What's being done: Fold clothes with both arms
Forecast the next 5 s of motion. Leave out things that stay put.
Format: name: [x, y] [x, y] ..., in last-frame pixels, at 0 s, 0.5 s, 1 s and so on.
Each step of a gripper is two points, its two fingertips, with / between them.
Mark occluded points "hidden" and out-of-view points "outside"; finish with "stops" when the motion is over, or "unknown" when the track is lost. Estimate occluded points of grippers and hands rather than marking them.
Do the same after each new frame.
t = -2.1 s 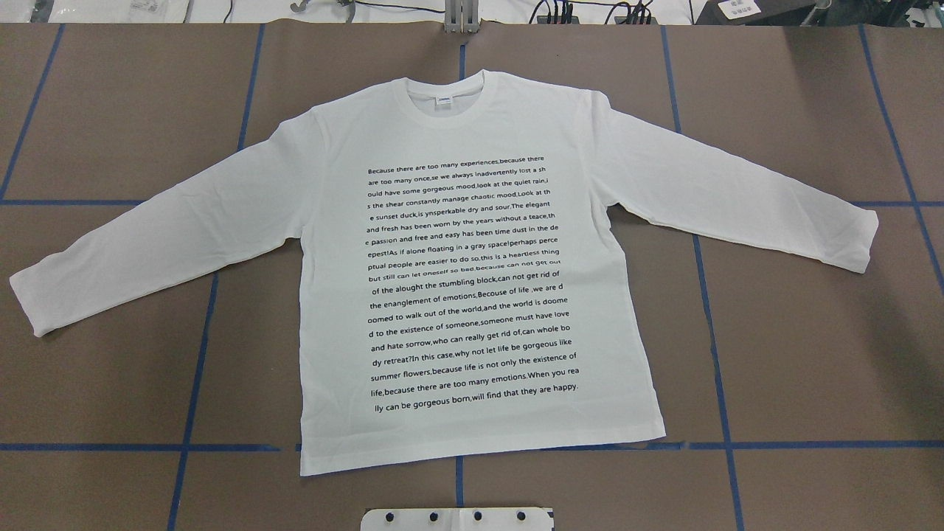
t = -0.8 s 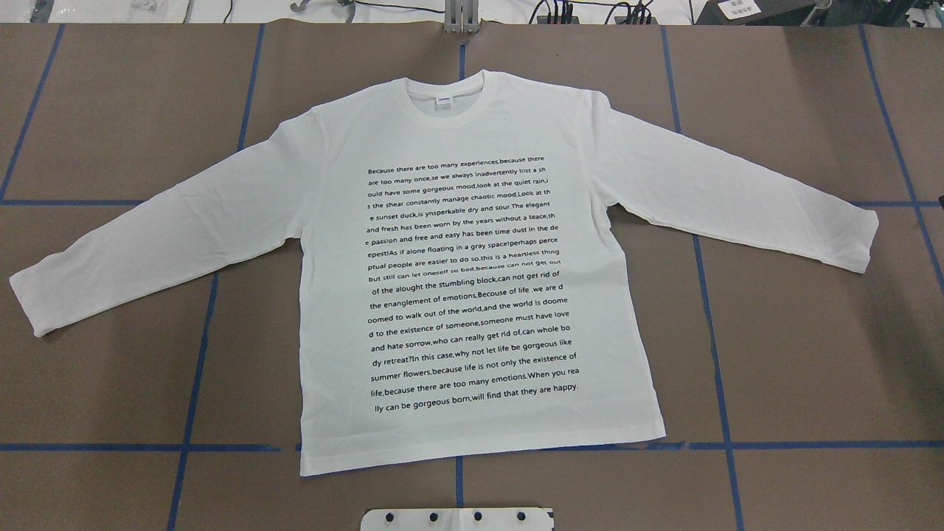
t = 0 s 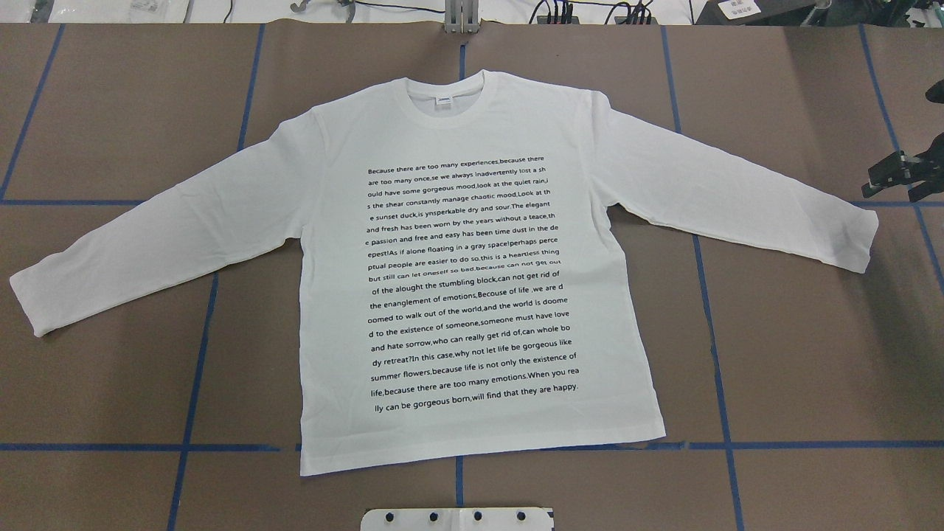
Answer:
white long-sleeve printed shirt: [451, 261] [451, 261] [451, 261] [451, 261] [451, 261] [451, 261] [451, 261] [442, 263] [432, 266] [422, 268] [420, 268]
robot's right gripper: [870, 194]/[913, 198] [854, 204]/[894, 208] [858, 209]/[890, 213] [866, 214]/[882, 216] [867, 216]/[883, 218] [873, 216]/[874, 217] [831, 190]/[832, 190] [695, 147]/[696, 147] [515, 118]/[516, 119] [366, 133]/[367, 133] [320, 155]/[321, 156]

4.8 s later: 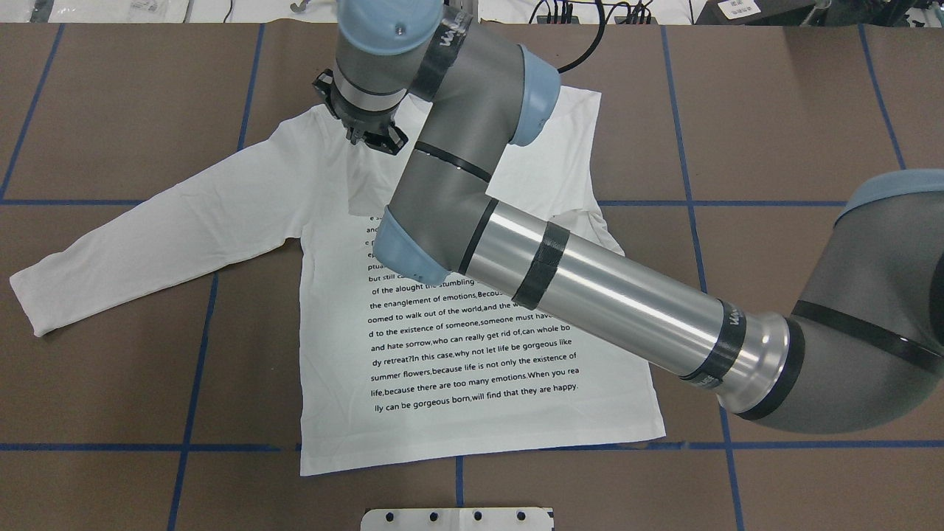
robot's left gripper: outside outside outside outside outside outside/[24, 260] [3, 275]/[36, 279] [7, 282]/[37, 286] [17, 287]/[26, 288] [42, 269]/[42, 270] [138, 198]/[139, 198]
robot's right gripper: [333, 149]/[334, 150] [318, 161]/[319, 161] [319, 159]/[328, 167] [298, 137]/[340, 177] [397, 123]/[438, 168] [469, 116]/[509, 160] [475, 118]/[515, 162] [476, 119]/[516, 163] [476, 119]/[517, 163] [484, 117]/[524, 160] [568, 107]/[610, 145]

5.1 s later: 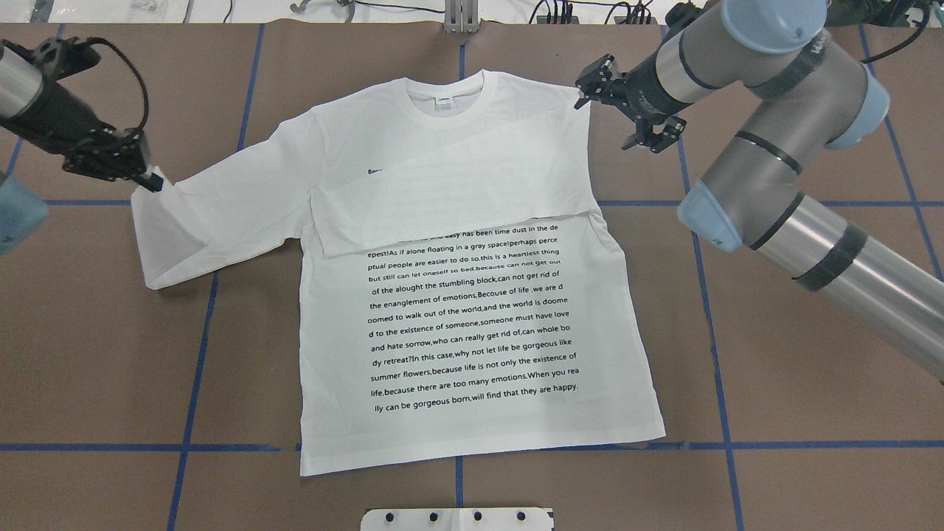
white long-sleeve printed shirt: [438, 265] [453, 268] [465, 275] stops
robot's left gripper: [159, 190]/[160, 190] [335, 162]/[336, 161] [509, 159]/[510, 158] [599, 197]/[600, 196] [606, 217]/[607, 216] [586, 222]/[620, 203] [512, 225]/[550, 205] [442, 230]/[480, 213] [432, 231]/[469, 214] stops
robot's right gripper: [583, 106]/[626, 143] [687, 107]/[730, 141] [724, 115]/[767, 148] [732, 120]/[775, 152] [734, 121]/[778, 154] [730, 126]/[773, 159] [699, 218]/[745, 251] [640, 335]/[686, 370] [635, 401]/[678, 434] [641, 413]/[682, 442] [642, 416]/[679, 443]

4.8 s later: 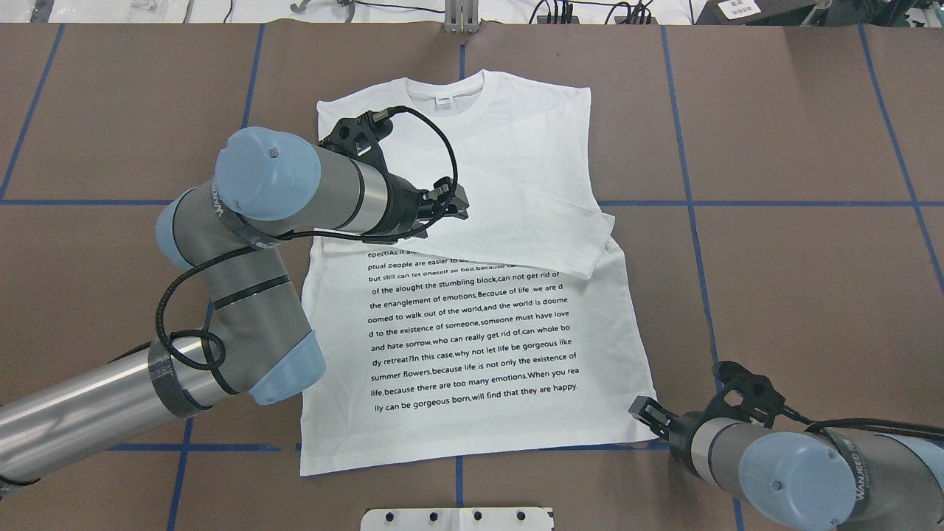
white long-sleeve printed shirt: [469, 276] [469, 276] [469, 276] [469, 276] [469, 276] [469, 280] [470, 291] stops
robot's left gripper: [428, 231]/[466, 213] [422, 233]/[459, 216] [410, 237]/[447, 220] [403, 239]/[440, 222] [398, 242]/[435, 225] [375, 277]/[412, 260] [331, 377]/[370, 361] [289, 423]/[330, 408] [285, 457]/[327, 441] [283, 480]/[324, 465] [285, 490]/[317, 477]
robot's right gripper: [641, 414]/[679, 442] [643, 418]/[677, 442] [645, 420]/[677, 443] [647, 422]/[673, 441] [655, 430]/[657, 431] [652, 438]/[653, 439] [656, 472]/[658, 473] [660, 481]/[661, 482] stops

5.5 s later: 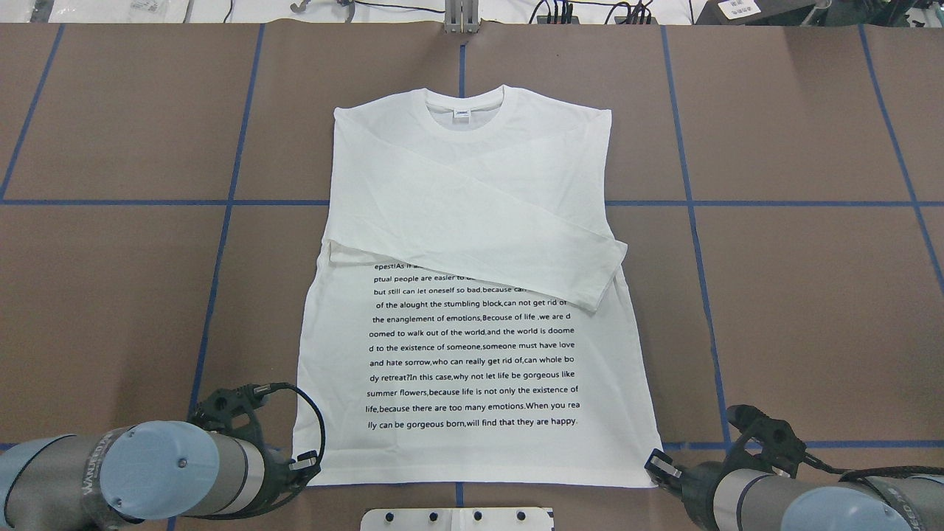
white long-sleeve printed shirt: [470, 298] [470, 293] [469, 288] [468, 283] [465, 238] [467, 218] [467, 210] [465, 204] stops
robot's left gripper: [298, 483]/[298, 483] [290, 489]/[290, 489] [272, 491]/[273, 491] [304, 369]/[304, 368] [318, 229]/[318, 229] [322, 160]/[322, 160] [327, 131]/[327, 131] [323, 123]/[324, 123] [321, 124]/[321, 124] [314, 122]/[314, 122] [287, 113]/[306, 105]
robot's right gripper: [661, 479]/[662, 480] [658, 478]/[660, 479] [660, 465]/[661, 466] [658, 371]/[660, 372] [631, 225]/[632, 226] [624, 154]/[625, 156] [613, 128]/[614, 129] [600, 122]/[601, 123] [595, 120]/[596, 121] [594, 119]/[595, 121] [589, 95]/[616, 116]

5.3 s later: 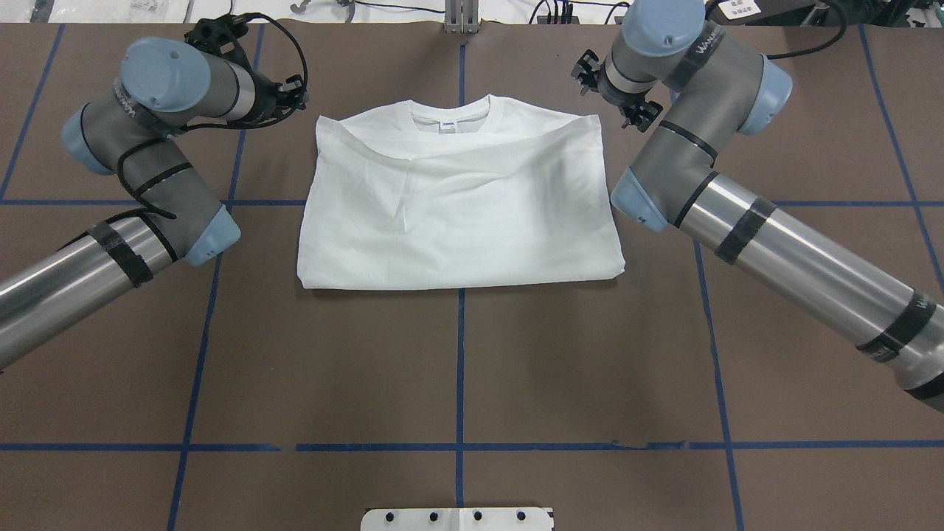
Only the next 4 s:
white long-sleeve printed shirt: [460, 199] [460, 199] [460, 199] [460, 199] [462, 203] [473, 230] [504, 297] [535, 369] [535, 369]
robot's left gripper: [285, 115]/[306, 106] [285, 119]/[306, 110] [284, 119]/[305, 111] [284, 120]/[305, 111] [285, 119]/[306, 110] [291, 137]/[312, 128] [304, 165]/[324, 153] [320, 219]/[342, 203] [340, 321]/[372, 299]
robot's right gripper: [593, 113]/[633, 146] [598, 195]/[632, 236] [598, 235]/[631, 276] [602, 244]/[629, 278] [616, 267]/[617, 268] [602, 345]/[602, 346] [602, 486]/[603, 487] outside [585, 451]/[631, 501]

